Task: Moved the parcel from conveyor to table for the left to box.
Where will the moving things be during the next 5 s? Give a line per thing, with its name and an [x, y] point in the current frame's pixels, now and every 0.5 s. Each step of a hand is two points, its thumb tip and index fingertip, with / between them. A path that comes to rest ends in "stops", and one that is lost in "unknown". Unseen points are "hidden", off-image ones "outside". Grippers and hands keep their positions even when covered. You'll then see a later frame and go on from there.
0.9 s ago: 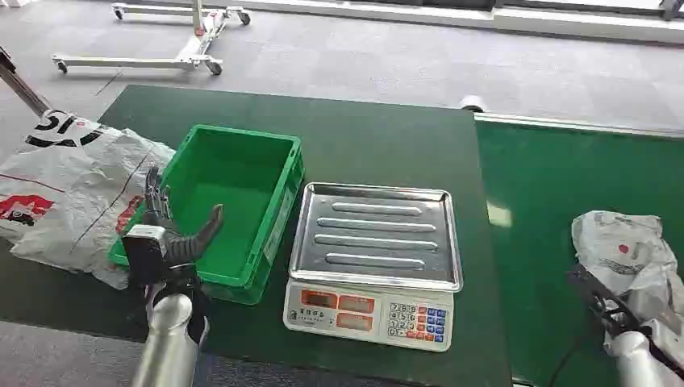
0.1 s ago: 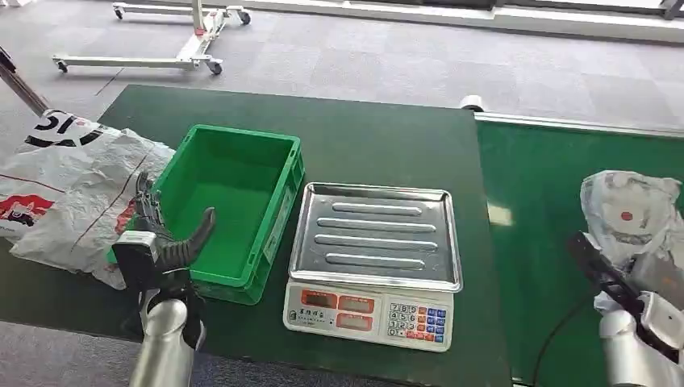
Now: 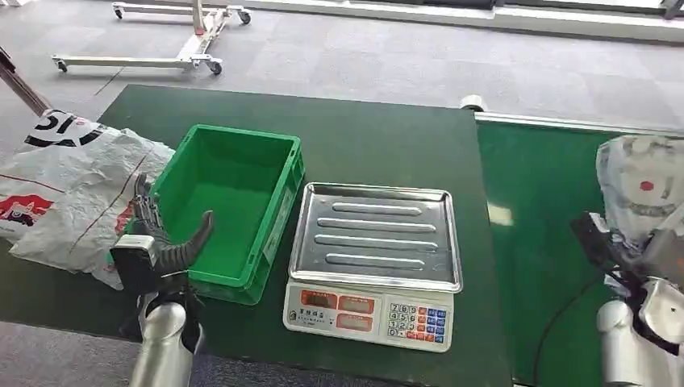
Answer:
grey plastic mailer parcel: [652, 214] [665, 150] [408, 176] [385, 206] [361, 236] [342, 260] stops
left robot hand: [208, 213]/[142, 175] [211, 221]/[143, 186] [207, 222]/[138, 187] [205, 225]/[136, 191] [203, 228]/[134, 195] [202, 229]/[133, 196] [207, 225]/[136, 188] [221, 220]/[155, 175] [280, 205]/[242, 138] [360, 246]/[365, 174] [371, 285]/[404, 221]
right robot hand: [637, 248]/[656, 233] [627, 205]/[650, 186] [418, 224]/[432, 198] [407, 225]/[413, 187] [396, 226]/[394, 176] [407, 230]/[394, 166] [509, 245]/[466, 162] [579, 269]/[525, 166] [673, 342]/[620, 192] [588, 352]/[626, 188] [526, 324]/[628, 190]

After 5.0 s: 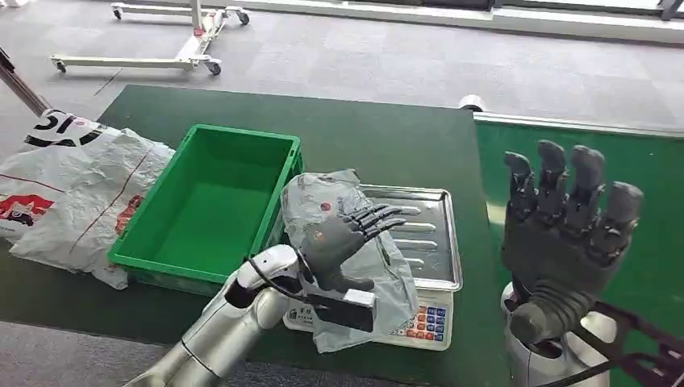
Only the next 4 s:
grey plastic mailer parcel: [345, 260] [345, 255] [343, 249] [334, 241] [300, 198] [261, 168] [197, 163] [193, 171] [196, 174]
left robot hand: [371, 285]/[404, 221] [369, 284]/[402, 228] [365, 277]/[394, 230] [354, 259]/[365, 235] [318, 205]/[315, 178] [274, 166]/[257, 135] [231, 150]/[218, 129] [232, 143]/[181, 113] [214, 134]/[152, 95]
right robot hand: [526, 324]/[628, 190] [524, 319]/[631, 186] [525, 319]/[634, 186] [527, 320]/[637, 188] [530, 322]/[637, 195] [532, 323]/[640, 195] [530, 322]/[639, 194] [532, 316]/[645, 187] [532, 313]/[647, 184]

